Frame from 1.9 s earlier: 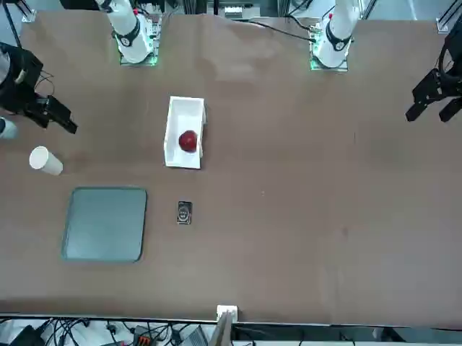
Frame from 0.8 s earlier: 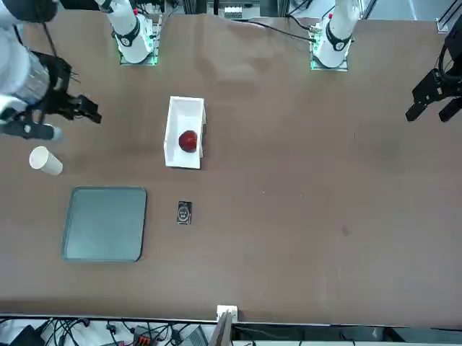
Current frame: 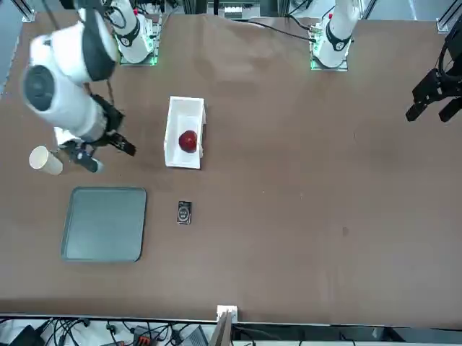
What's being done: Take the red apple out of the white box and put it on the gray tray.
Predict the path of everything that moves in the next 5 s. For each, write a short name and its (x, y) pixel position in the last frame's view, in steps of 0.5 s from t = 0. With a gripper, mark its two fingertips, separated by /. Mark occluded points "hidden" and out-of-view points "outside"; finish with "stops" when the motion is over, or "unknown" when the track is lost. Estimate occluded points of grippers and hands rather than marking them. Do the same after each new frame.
left gripper: (132, 155)/(135, 150) (140, 158)/(144, 152) (135, 159)/(139, 154) (144, 161)/(150, 157) (158, 165)/(165, 161) (170, 164)/(177, 159) (177, 156)/(183, 151) (180, 154)/(186, 144) (182, 152)/(187, 139) (182, 153)/(188, 137) (182, 154)/(189, 134)

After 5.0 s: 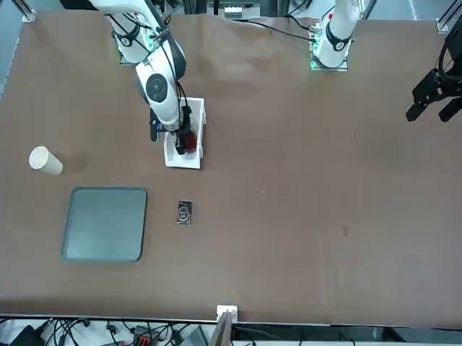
red apple: (188, 141) (188, 141) (188, 141) (188, 141) (188, 141) (188, 142) (188, 142) (188, 144) (188, 145) (186, 141) (179, 130)
left gripper: (182, 154)/(189, 134) (183, 155)/(190, 135) (183, 156)/(190, 135) (183, 156)/(190, 135) (184, 156)/(190, 135) (185, 156)/(191, 135) (186, 156)/(190, 137) (185, 157)/(190, 139) (183, 157)/(189, 140) (179, 154)/(186, 137) (173, 142)/(179, 126)

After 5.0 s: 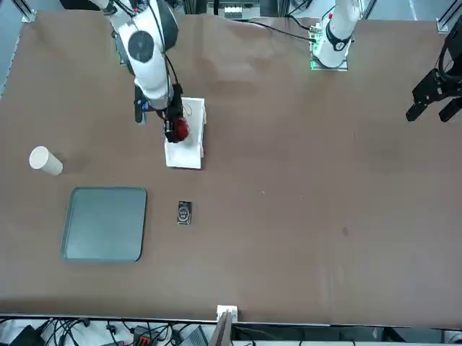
red apple: (179, 130) (157, 138) (126, 169) (110, 198) (94, 226) (103, 231) stops
left gripper: (173, 142)/(179, 126) (151, 152)/(157, 135) (121, 185)/(126, 165) (109, 212)/(112, 194) (97, 239)/(97, 222) (108, 240)/(106, 226) (109, 240)/(108, 225) (109, 241)/(108, 224) (106, 243)/(104, 227) (93, 248)/(92, 234) (77, 221)/(77, 210)

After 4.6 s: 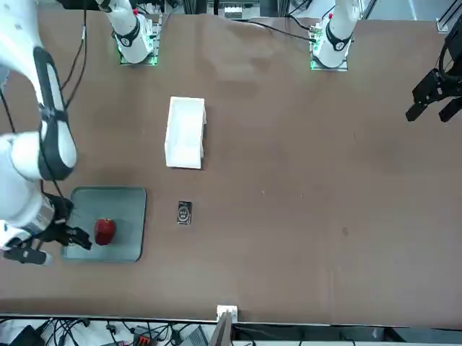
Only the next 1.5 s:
left gripper: (90, 249)/(89, 236) (72, 211)/(73, 201) (55, 174)/(57, 165) (38, 136)/(41, 130)

